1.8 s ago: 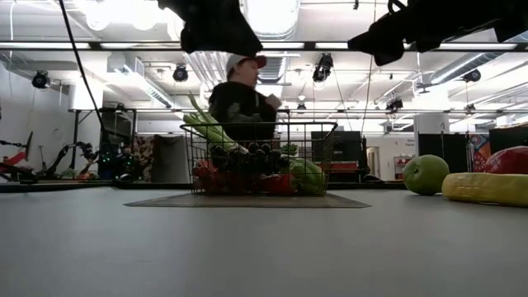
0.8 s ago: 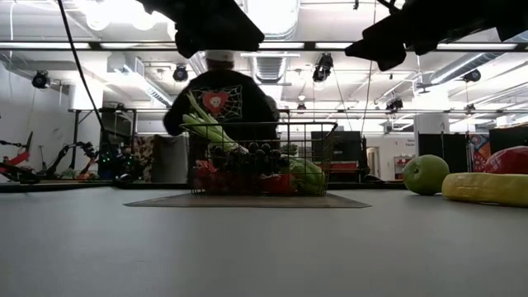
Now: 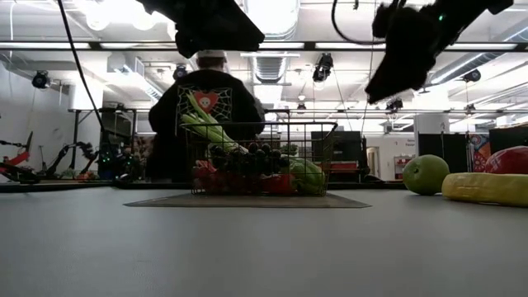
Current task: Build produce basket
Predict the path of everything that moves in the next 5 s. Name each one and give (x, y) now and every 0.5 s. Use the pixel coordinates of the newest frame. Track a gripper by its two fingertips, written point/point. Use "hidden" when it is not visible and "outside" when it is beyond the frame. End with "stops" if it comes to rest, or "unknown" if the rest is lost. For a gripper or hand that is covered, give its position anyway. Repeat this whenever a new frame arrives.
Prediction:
yellow banana: (492, 188) (492, 188) (492, 188) (492, 188) (492, 188) (492, 188) (492, 188) (474, 186) (422, 136) (343, 76) (289, 58)
robot's left gripper: (255, 46)/(259, 40) (255, 46)/(259, 40) (255, 46)/(259, 40) (255, 46)/(259, 40) (255, 46)/(259, 40) (255, 46)/(259, 40) (255, 46)/(259, 40) (254, 49)/(257, 44) (253, 19)/(254, 13) outside outside
robot's right gripper: (367, 93)/(370, 101) (398, 144)/(405, 144) (429, 171)/(436, 169) (433, 153)/(449, 155) (459, 155)/(478, 157) (464, 182)/(487, 184) (461, 186)/(478, 189) (448, 181)/(454, 183) (392, 128)/(395, 132) (328, 64)/(331, 68) (282, 46)/(286, 49)

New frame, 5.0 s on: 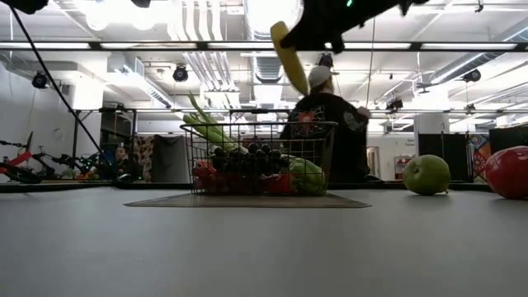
yellow banana: (289, 58) (283, 86) (278, 113) (272, 141) (272, 144) (271, 148) stops
robot's right gripper: (282, 46)/(286, 49) (257, 100)/(259, 98) (276, 130)/(274, 128) (277, 137)/(273, 134) (283, 127)/(281, 122) (310, 92)/(318, 94) (356, 111)/(375, 102) (394, 134)/(423, 121) (407, 154)/(440, 145) (409, 172)/(442, 163) (411, 172)/(438, 165)

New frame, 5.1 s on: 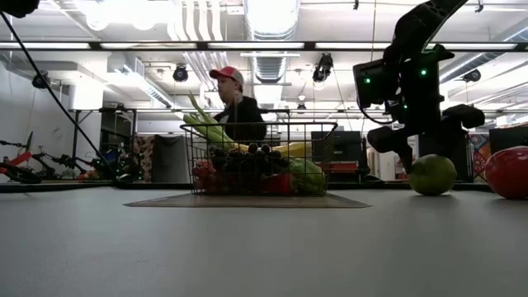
green pear: (432, 175) (396, 112) (360, 48) (345, 8) (338, 3) (337, 4) (321, 25) (300, 51) (279, 77) (245, 107) (222, 127)
robot's left gripper: outside outside outside outside outside outside outside outside (292, 30)/(299, 23) (227, 89)/(235, 92) (220, 109)/(229, 111)
robot's right gripper: (410, 172)/(437, 165) (387, 127)/(411, 122) (350, 33)/(358, 41) outside outside outside outside outside outside/(350, 6) (345, 2)/(353, 9) (345, 8)/(351, 14)

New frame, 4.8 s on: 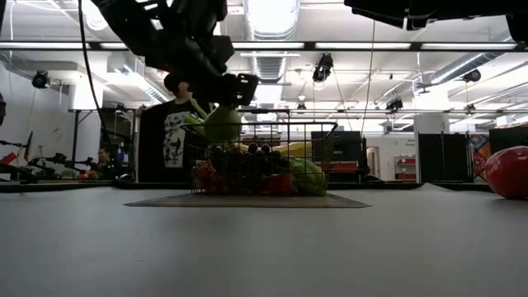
green pear: (223, 125) (221, 131) (218, 136) stops
orange carrot: hidden hidden hidden hidden hidden hidden hidden hidden hidden (401, 104) (246, 59)
robot's left gripper: (226, 102)/(234, 103) (218, 114)/(227, 115) (214, 112)/(231, 115) (217, 64)/(234, 62) (215, 24)/(230, 14) (216, 27)/(231, 18) (216, 28)/(231, 18) (216, 27)/(231, 19) (207, 8)/(220, 5) outside outside
robot's right gripper: (345, 3)/(352, 10) (345, 9)/(351, 15) (345, 6)/(352, 15) outside (328, 15)/(322, 19) (413, 26)/(381, 52) outside/(519, 119) outside outside (357, 80)/(347, 85) (232, 27)/(233, 30)

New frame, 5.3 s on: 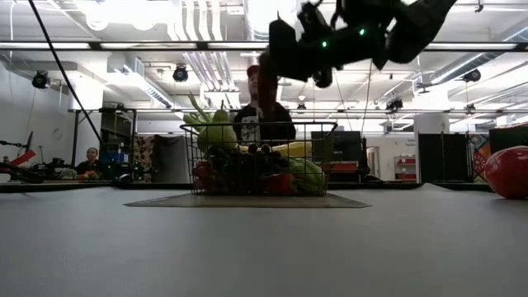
orange carrot: (267, 83) (284, 101) (285, 103) (289, 109) (291, 119) (290, 132) (290, 143) stops
robot's left gripper: outside outside (175, 8)/(179, 8) (165, 6)/(166, 4) (161, 6)/(161, 5) stops
robot's right gripper: (264, 68)/(268, 70) (282, 89)/(285, 91) (282, 91)/(286, 93) (282, 96)/(286, 98) (299, 113)/(303, 113) (297, 118)/(307, 119) (294, 116)/(310, 119) (296, 90)/(311, 94) (314, 67)/(328, 76) (317, 72)/(329, 91) (428, 105)/(444, 105)

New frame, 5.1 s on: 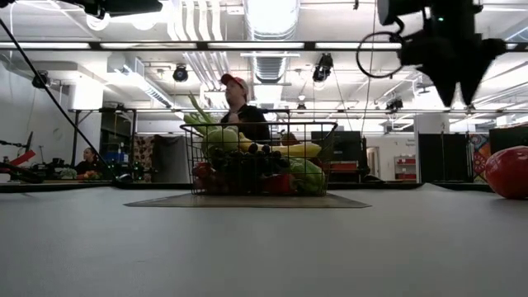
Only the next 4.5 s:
red apple: (512, 172) (512, 172) (512, 172) (509, 172) (494, 173) (475, 173) (456, 174) (452, 173) (436, 175) (410, 155)
robot's right gripper: (449, 106)/(466, 103) (512, 138)/outside (501, 148)/outside (506, 158)/outside (489, 180)/(521, 163) (497, 185)/(515, 173) (472, 171)/(497, 160) (446, 171)/(473, 160) (432, 178)/(455, 171) (412, 154)/(428, 152)

